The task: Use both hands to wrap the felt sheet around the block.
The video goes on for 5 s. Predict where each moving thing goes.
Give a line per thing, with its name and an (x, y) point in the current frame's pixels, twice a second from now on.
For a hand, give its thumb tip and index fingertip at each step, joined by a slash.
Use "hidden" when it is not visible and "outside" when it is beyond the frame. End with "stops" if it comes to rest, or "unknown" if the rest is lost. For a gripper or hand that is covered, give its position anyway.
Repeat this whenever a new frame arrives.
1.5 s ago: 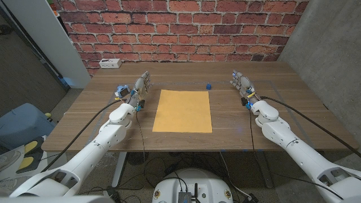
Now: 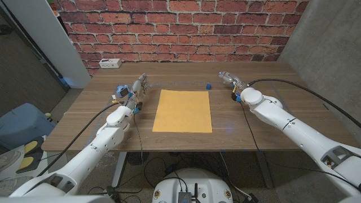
small blue block: (209, 87) (209, 87) (209, 87) (209, 87) (209, 87) (209, 87) (208, 87) (208, 87) (205, 85) (201, 85) (196, 88)
right robot hand: (223, 82)/(219, 74) (218, 83)/(215, 74) (214, 83)/(211, 75) (209, 84)/(207, 76) (207, 86)/(205, 79) (207, 88)/(206, 82) (208, 89)/(205, 85) (209, 89)/(204, 87) (206, 87)/(201, 85) (203, 87)/(197, 85) (199, 90)/(192, 88)

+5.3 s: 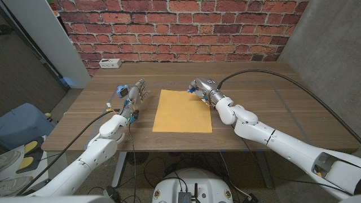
small blue block: (193, 90) (188, 95) (183, 101) (183, 107) (184, 108) (185, 108) (185, 108) (185, 108) (186, 108) (187, 108) (192, 107)
yellow-orange felt sheet: (183, 111) (183, 111) (183, 111) (183, 111) (184, 111) (184, 111) (184, 111) (185, 111) (185, 111) (187, 112) (191, 110)
left robot hand: (150, 91)/(143, 78) (150, 92)/(144, 79) (151, 92)/(144, 80) (150, 93)/(144, 80) (150, 93)/(144, 80) (151, 92)/(145, 78) (154, 92)/(150, 81) (157, 92)/(156, 86) (159, 101)/(158, 92) (160, 109)/(159, 99) (158, 115)/(157, 103)
right robot hand: (196, 92)/(188, 91) (191, 97)/(183, 96) (186, 103)/(178, 102) (187, 107)/(179, 108) (188, 110)/(179, 107) (187, 111)/(179, 102) (187, 112)/(182, 101) (188, 114)/(188, 103) (192, 120)/(193, 109) (195, 126)/(197, 114) (198, 132)/(200, 119)

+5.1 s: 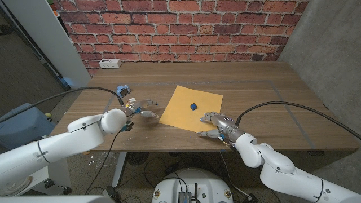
small blue block: (193, 107) (193, 107) (193, 107) (186, 113) (185, 108) (184, 104) (184, 103) (184, 104) (183, 104) hidden hidden
yellow-orange felt sheet: (192, 110) (192, 110) (192, 110) (185, 115) (184, 110) (184, 105) stops
left robot hand: (158, 117)/(157, 104) (156, 118)/(156, 104) (156, 117)/(156, 103) (156, 116)/(156, 102) (157, 118)/(157, 102) (158, 119)/(158, 101) (161, 121)/(161, 101) (159, 116)/(159, 102) (156, 106)/(155, 98) (157, 104)/(159, 96) (160, 104)/(161, 95)
right robot hand: (199, 133)/(201, 120) (204, 133)/(206, 116) (208, 135)/(209, 123) (208, 129)/(207, 123) (205, 124)/(205, 119) (204, 118)/(204, 113) (205, 113)/(205, 107) (205, 110)/(205, 104) (205, 108)/(206, 104) (206, 109)/(209, 105) (207, 108)/(211, 104)

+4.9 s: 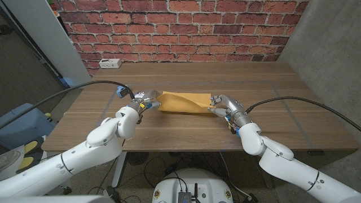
yellow-orange felt sheet: (185, 103) (184, 101) (183, 99) (182, 98) (184, 101) (188, 105) (191, 108) (191, 108) (189, 108) (187, 107) (187, 105)
left robot hand: (160, 104)/(161, 95) (161, 102)/(160, 93) (161, 101)/(159, 93) (161, 100)/(158, 93) (162, 101)/(160, 94) (165, 104)/(165, 96) (168, 105)/(166, 99) (166, 106)/(161, 98) (165, 106)/(158, 99) (163, 105)/(158, 101) (162, 105)/(158, 104)
right robot hand: (208, 109)/(211, 104) (206, 106)/(209, 101) (203, 102)/(206, 97) (202, 100)/(205, 94) (206, 103)/(209, 98) (212, 109)/(215, 104) (217, 111)/(219, 105) (216, 108)/(217, 102) (213, 105)/(214, 98) (209, 101)/(211, 94) (208, 97)/(209, 90)

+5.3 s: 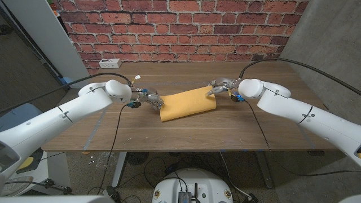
left robot hand: (162, 104)/(159, 105) (163, 103)/(160, 105) (164, 102)/(160, 105) (163, 101)/(160, 105) (163, 100)/(159, 105) (162, 99)/(159, 104) (161, 95)/(156, 99) (161, 89)/(155, 89) (161, 83)/(160, 80) (170, 88)/(165, 83) (171, 100)/(173, 93)
right robot hand: (207, 94)/(209, 85) (206, 89)/(208, 80) (205, 90)/(203, 86) (199, 97)/(197, 89) (197, 103)/(194, 94) (198, 107)/(194, 98) stops

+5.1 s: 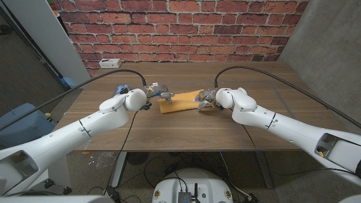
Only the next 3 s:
yellow-orange felt sheet: (186, 101) (186, 101) (186, 101) (186, 102) (187, 102) (183, 102) (185, 110)
left robot hand: (171, 102)/(174, 95) (168, 104)/(172, 97) (166, 105)/(170, 99) (166, 105)/(170, 98) (168, 101)/(171, 95) (169, 91)/(170, 86) (164, 81)/(166, 78)
right robot hand: (198, 110)/(195, 100) (198, 110)/(195, 100) (198, 110)/(195, 100) (198, 110)/(195, 100) (195, 107)/(196, 99) (191, 95)/(192, 89) (191, 83)/(192, 77)

